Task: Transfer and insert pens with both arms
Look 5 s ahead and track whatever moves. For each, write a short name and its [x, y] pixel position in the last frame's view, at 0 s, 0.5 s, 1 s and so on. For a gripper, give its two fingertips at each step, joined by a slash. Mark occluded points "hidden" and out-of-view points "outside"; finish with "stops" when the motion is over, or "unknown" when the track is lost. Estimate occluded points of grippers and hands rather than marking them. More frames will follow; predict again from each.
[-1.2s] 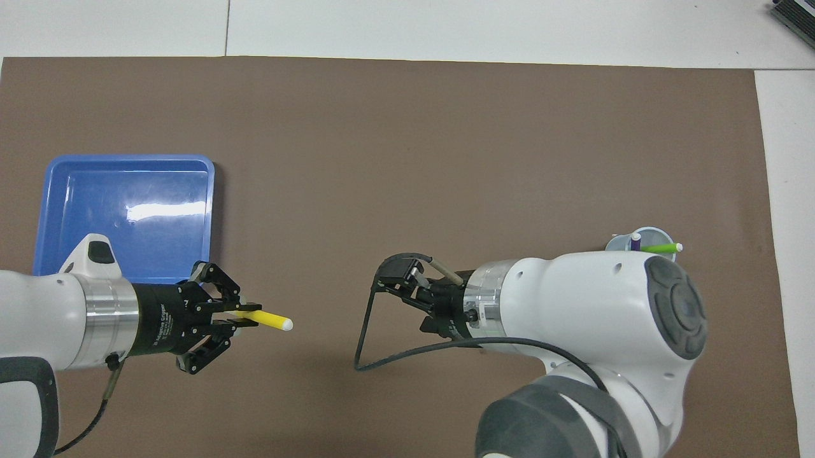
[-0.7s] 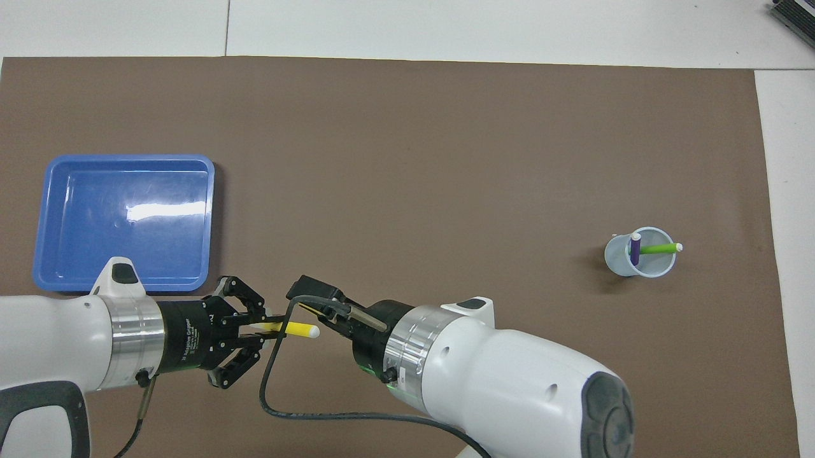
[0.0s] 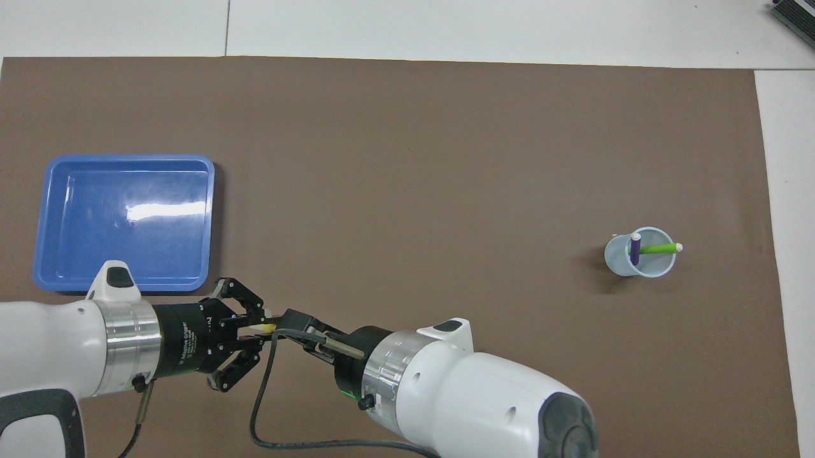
yellow pen: [280, 328] [280, 328] [280, 327] [281, 327] [319, 320] [432, 307] [521, 302] [606, 281] [659, 247] [647, 257] [642, 262]
robot's left gripper: [281, 319]/[281, 330] [282, 319]/[281, 330] [283, 319]/[283, 331] [283, 314]/[283, 336] [276, 294]/[273, 360] [250, 299]/[234, 361] [181, 304]/[146, 352] [107, 313]/[60, 346] [82, 297]/[25, 325] [90, 250]/[26, 272] [100, 231]/[36, 249]
robot's right gripper: [327, 348]/[285, 324] [321, 345]/[290, 327] [308, 337]/[298, 331] [310, 335]/[300, 329] [360, 320]/[350, 318] [451, 308]/[441, 311] [587, 288]/[579, 296] [666, 251]/[662, 261] [670, 240]/[667, 250] [672, 244]/[664, 266] [725, 247]/[697, 297]

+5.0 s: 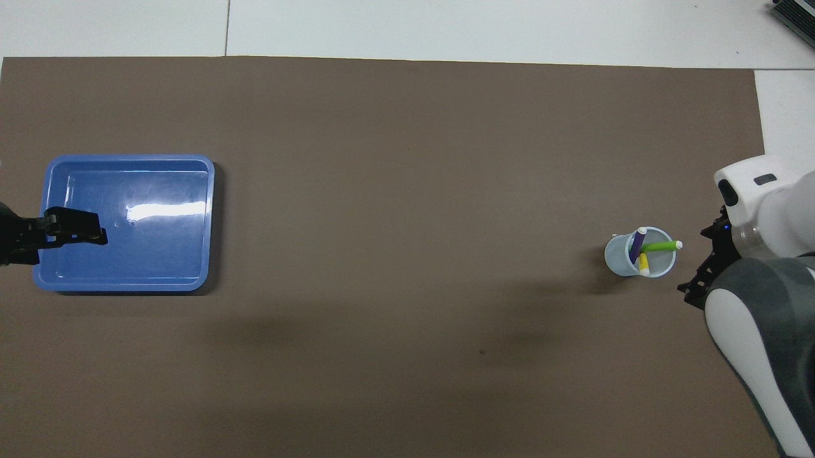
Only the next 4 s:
robot's left gripper: [100, 231]/[36, 250] [107, 218]/[42, 236] [102, 216]/[36, 234] [91, 224]/[24, 228] [77, 220]/[6, 227] stops
robot's right gripper: [725, 246]/[697, 297] [735, 257]/[692, 298] [727, 243]/[673, 274] [718, 231]/[660, 256] [715, 227]/[657, 251] [714, 228]/[655, 252] [718, 228]/[659, 251] [720, 213]/[661, 237] [725, 201]/[665, 224]

